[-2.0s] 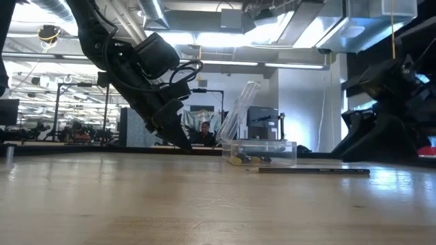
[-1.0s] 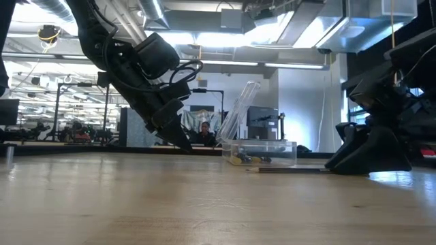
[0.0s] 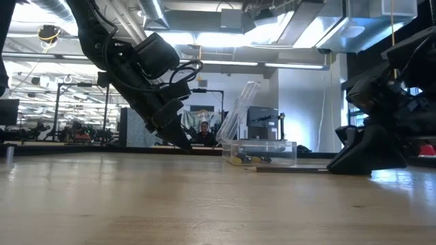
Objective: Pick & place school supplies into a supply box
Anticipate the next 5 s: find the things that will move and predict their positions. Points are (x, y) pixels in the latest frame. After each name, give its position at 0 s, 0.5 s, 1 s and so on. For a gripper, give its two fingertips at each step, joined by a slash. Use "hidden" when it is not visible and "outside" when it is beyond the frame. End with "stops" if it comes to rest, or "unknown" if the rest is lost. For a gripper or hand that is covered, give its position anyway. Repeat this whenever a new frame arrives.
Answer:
black pencil: (308, 170) (308, 170) (309, 170) (309, 170) (309, 170) (308, 171) (306, 170) (305, 167) (304, 150) (304, 133) (298, 119)
robot's right gripper: (340, 183)/(336, 182) (337, 181)/(335, 180) (333, 173)/(332, 173) (336, 176)/(334, 176) (340, 184)/(336, 183) (338, 183)/(336, 182) (331, 173)/(329, 172) (329, 169)/(327, 168) (324, 158)/(323, 158) (326, 137)/(324, 137) (316, 120)/(316, 120)

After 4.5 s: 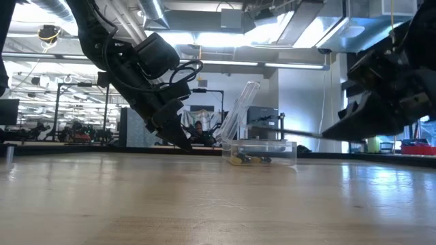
black pencil: (304, 133) (298, 119) (292, 105) (266, 125) (252, 138) (248, 140) (243, 143) (242, 144) stops
clear plastic box with hinged lid: (253, 134) (253, 134) (253, 134) (253, 134) (250, 134) (246, 134) (239, 135) stops
robot's left gripper: (189, 149)/(189, 149) (189, 149)/(189, 149) (189, 149)/(189, 149) (189, 149)/(189, 149) (189, 149)/(189, 149) (191, 147)/(191, 147) (193, 146)/(193, 146) (197, 142)/(197, 142) (204, 135)/(204, 135) (202, 135)/(202, 135) (212, 103)/(213, 103)
robot's right gripper: (326, 137)/(324, 137) (316, 120)/(316, 120) (297, 93)/(297, 93) (276, 124)/(277, 124) (263, 139)/(265, 139) (254, 132)/(256, 133) (257, 141)/(260, 142) (253, 139)/(255, 140) (250, 136)/(255, 139) (266, 121)/(271, 123) (290, 116)/(292, 117)

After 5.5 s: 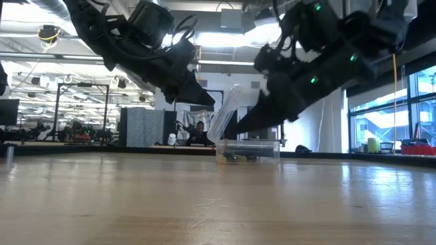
robot's left gripper: (213, 103)/(213, 103) (209, 108)/(209, 108) stops
robot's right gripper: (235, 131)/(236, 131) (226, 139)/(228, 138) (223, 135)/(225, 135) (223, 136)/(225, 137) (228, 135)/(230, 135) (227, 126)/(230, 126) (225, 133)/(227, 133) (225, 141)/(227, 141) (236, 152)/(237, 150) (246, 141)/(247, 140) (274, 107)/(275, 106)

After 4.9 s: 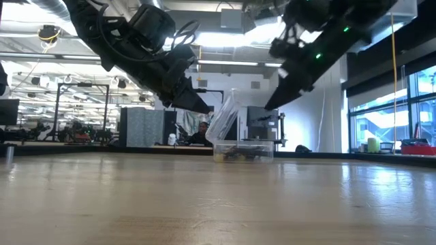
black pencil: (243, 148) (243, 148) (243, 148) (243, 148) (245, 148) (245, 148) (245, 148) (246, 148) (257, 149) (263, 149) (268, 149)
clear plastic box with hinged lid: (238, 135) (238, 135) (238, 135) (239, 136) (243, 140) (246, 148) (245, 148) (246, 148) (258, 149) (263, 149) (267, 149)
robot's left gripper: (207, 111)/(207, 111) (217, 95)/(217, 95) (222, 88)/(223, 88) (218, 94)/(220, 93) (237, 114)/(239, 113) (239, 131)/(243, 131) (238, 134)/(243, 134) (238, 134)/(244, 133) (246, 143)/(252, 141) (250, 144)/(256, 142) (252, 144)/(258, 142)
robot's right gripper: (266, 111)/(267, 110) (297, 106)/(297, 108) (303, 112)/(303, 113) (304, 113)/(304, 114) (305, 114)/(305, 115) (306, 116)/(306, 117) (306, 116)/(306, 117) (306, 116)/(306, 117) (307, 117)/(307, 118) (298, 131)/(300, 131) (285, 142)/(287, 142)

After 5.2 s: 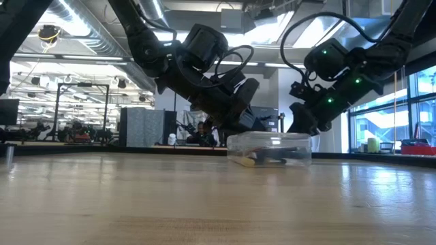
black pencil: (270, 150) (269, 150) (267, 150) (264, 149) (261, 149) (256, 149) (251, 148) stops
clear plastic box with hinged lid: (269, 150) (268, 150) (266, 150) (264, 150) (261, 150) (257, 149) (252, 149) stops
robot's left gripper: (253, 144)/(258, 142) (249, 148)/(254, 147) (248, 149)/(251, 149) (248, 148)/(252, 148) (250, 148)/(253, 148) (253, 149)/(255, 148) (242, 128)/(244, 128) (233, 78)/(234, 76) (241, 53)/(243, 51) (231, 33)/(232, 30) (206, 8)/(207, 4)
robot's right gripper: (281, 142)/(283, 142) (283, 144)/(286, 145) (288, 149)/(291, 150) (291, 151)/(294, 153) (291, 151)/(294, 153) (290, 149)/(293, 150) (288, 139)/(291, 140) (302, 103)/(303, 106) (303, 146)/(303, 147) (288, 139)/(288, 141) (281, 129)/(281, 131)

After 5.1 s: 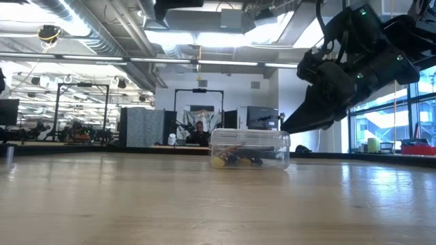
black pencil: (249, 148) (249, 148) (238, 148) stops
clear plastic box with hinged lid: (249, 149) (249, 149) (238, 149) stops
robot's left gripper: (202, 4)/(203, 0) (179, 17)/(180, 14) (158, 20)/(158, 17) (140, 46)/(140, 42) (128, 71)/(127, 68) (124, 71)/(123, 68) stops
robot's right gripper: (282, 130)/(282, 132) (289, 141)/(290, 143) (276, 143)/(277, 145) (293, 114)/(293, 116) (327, 84)/(324, 89) (361, 55)/(355, 62) (372, 48)/(363, 55) stops

